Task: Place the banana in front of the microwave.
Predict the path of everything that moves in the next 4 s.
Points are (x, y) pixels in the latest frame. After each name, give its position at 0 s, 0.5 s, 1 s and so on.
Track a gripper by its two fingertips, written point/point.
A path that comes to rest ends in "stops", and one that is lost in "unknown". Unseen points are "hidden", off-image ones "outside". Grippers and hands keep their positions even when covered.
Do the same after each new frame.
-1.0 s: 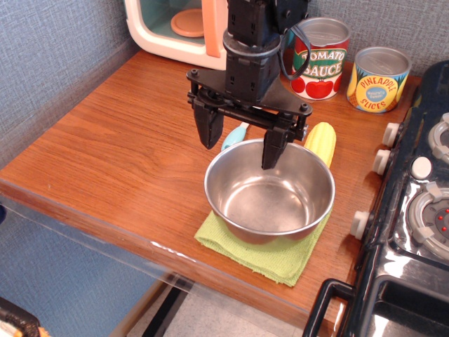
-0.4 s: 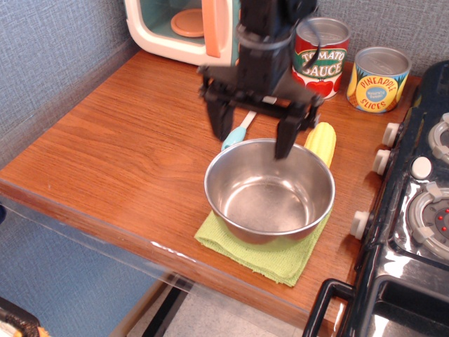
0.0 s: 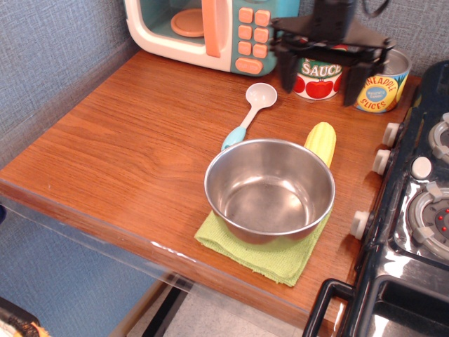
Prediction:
yellow toy corn cob: (317, 150) (317, 150) (317, 150) (315, 137) (306, 74) (217, 57) (149, 86) (123, 107) (126, 124)
black robot gripper: (288, 91)/(349, 105) (284, 130)/(337, 148) (282, 152)/(330, 169) (288, 151)/(324, 161) (280, 96)/(321, 100) (193, 77)/(230, 81) (124, 102)/(157, 110) (94, 122)/(128, 132) (90, 138)/(128, 150)

